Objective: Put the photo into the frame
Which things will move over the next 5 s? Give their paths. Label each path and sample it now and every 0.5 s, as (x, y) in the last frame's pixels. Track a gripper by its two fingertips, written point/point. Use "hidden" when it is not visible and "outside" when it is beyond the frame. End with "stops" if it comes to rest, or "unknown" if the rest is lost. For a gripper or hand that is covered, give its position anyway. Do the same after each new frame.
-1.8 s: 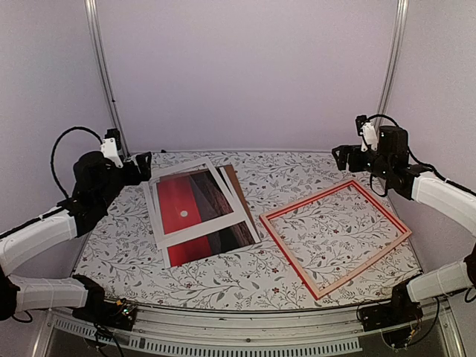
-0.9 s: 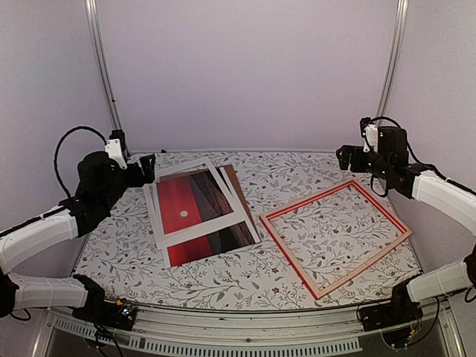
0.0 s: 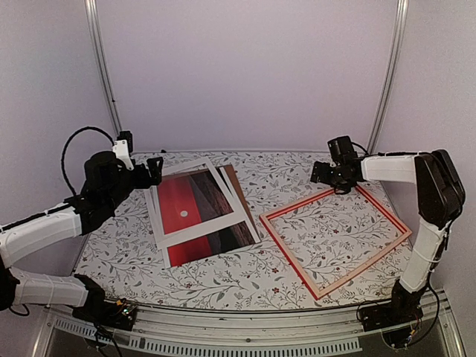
red wooden picture frame: (336, 229) (336, 229) (331, 221) (329, 211) (326, 207) (323, 206) (321, 208) (319, 208) (316, 208) stops
robot's left gripper: (135, 162)/(162, 160) (136, 162)/(164, 160) (137, 162)/(164, 161) (135, 161)/(163, 159) (134, 162)/(162, 160) (134, 162)/(162, 160) (136, 166)/(164, 165) (136, 170)/(164, 168) (143, 187)/(171, 186) (128, 201)/(153, 194) (117, 227)/(139, 214)
robot's right gripper: (313, 176)/(337, 183) (308, 187)/(330, 194) (302, 186)/(320, 189) (289, 185)/(299, 184) (282, 194)/(291, 192) (268, 207)/(285, 204) (282, 226)/(302, 222) (269, 235)/(288, 231) (248, 207)/(269, 203) (219, 185)/(238, 182) (207, 202)/(223, 201)

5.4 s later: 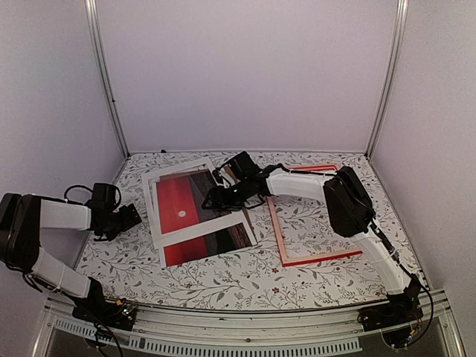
robot's left gripper: (119, 230)/(139, 218) (127, 229)/(142, 217) (130, 230)/(145, 218) (133, 230)/(148, 219) (136, 231)/(151, 220) (136, 229)/(152, 219) (132, 208)/(150, 196) (139, 204)/(160, 194) (153, 200)/(176, 193) (170, 203)/(194, 199) (204, 215)/(226, 213)
robot's right gripper: (203, 209)/(218, 210) (203, 210)/(214, 213) (207, 214)/(216, 218) (209, 213)/(218, 218) (206, 212)/(213, 217) (206, 214)/(206, 214) (235, 204)/(235, 204) (280, 206)/(280, 206) (327, 207)/(327, 207) (330, 216)/(330, 216) (326, 227)/(326, 227)

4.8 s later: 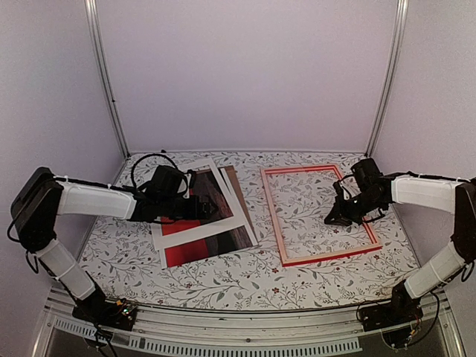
red wooden picture frame: (315, 208) (315, 208) (315, 208) (315, 208) (315, 208) (315, 208) (314, 209) (307, 212) (297, 218) stops
clear plastic sheet: (199, 210) (199, 210) (199, 210) (199, 210) (206, 210) (212, 209) (212, 210) (213, 209) (221, 207) (257, 203) (302, 198)
robot's left gripper: (194, 211)/(217, 209) (218, 219)/(239, 215) (234, 223)/(248, 217) (249, 216)/(252, 214) (248, 214)/(248, 214) (235, 203)/(236, 203) (231, 211)/(231, 211) (228, 208)/(228, 207) (230, 204)/(231, 204) (259, 185)/(259, 185) (293, 172)/(293, 172)
robot's right gripper: (326, 222)/(326, 222) (328, 232)/(328, 232) (328, 235)/(328, 235) (328, 235)/(328, 235) (325, 229)/(339, 234) (345, 201)/(365, 208) (349, 208)/(367, 213) (347, 218)/(356, 220) (336, 226)/(353, 231) (354, 197)/(372, 204) (371, 186)/(389, 194)

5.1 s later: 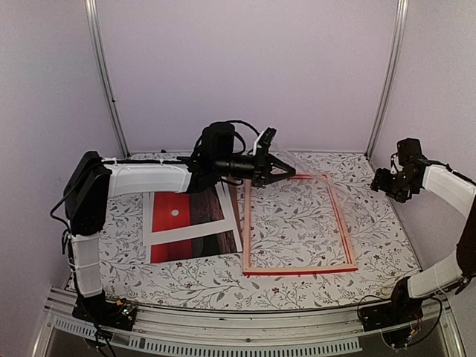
clear plastic sheet: (309, 197) (306, 208) (313, 198) (328, 184) (303, 220) (301, 220) (298, 220) stops
robot's left gripper: (293, 173)/(293, 172) (294, 194)/(294, 194) (303, 173)/(303, 173) (315, 168)/(315, 168) (286, 219)/(287, 219) (272, 224)/(272, 223) (268, 220)/(269, 220) stops
robot's right gripper: (371, 186)/(389, 194) (369, 186)/(387, 194) (369, 185)/(386, 193) (370, 186)/(388, 194) (372, 186)/(390, 194) (371, 186)/(388, 194) (367, 187)/(385, 194) (357, 189)/(375, 196) (346, 196)/(364, 201) (344, 198)/(362, 203) (343, 199)/(361, 204)

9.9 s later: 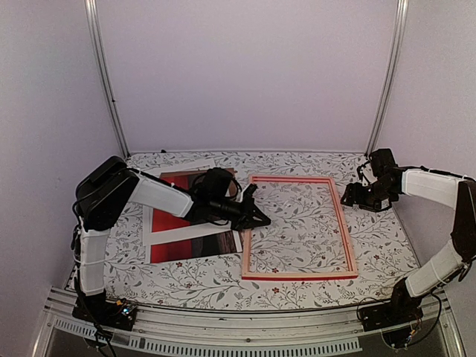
clear plastic sheet: (296, 223) (297, 220) (299, 216) (301, 212) (322, 188) (324, 193) (305, 225) (299, 226) stops
robot's left gripper: (269, 222)/(269, 222) (272, 216)/(272, 216) (274, 211)/(274, 211) (279, 195)/(279, 195) (298, 152)/(298, 152) (304, 164)/(304, 163) (284, 225)/(284, 225) (274, 228)/(275, 228) (272, 224)/(272, 224) (269, 223)/(270, 223) (268, 224)/(268, 224)
robot's right gripper: (341, 202)/(359, 206) (341, 202)/(359, 206) (341, 202)/(359, 207) (347, 194)/(366, 199) (369, 176)/(388, 182) (378, 173)/(398, 181) (378, 172)/(398, 180) (359, 191)/(378, 198) (342, 197)/(363, 205) (337, 202)/(359, 209) (336, 202)/(358, 209)

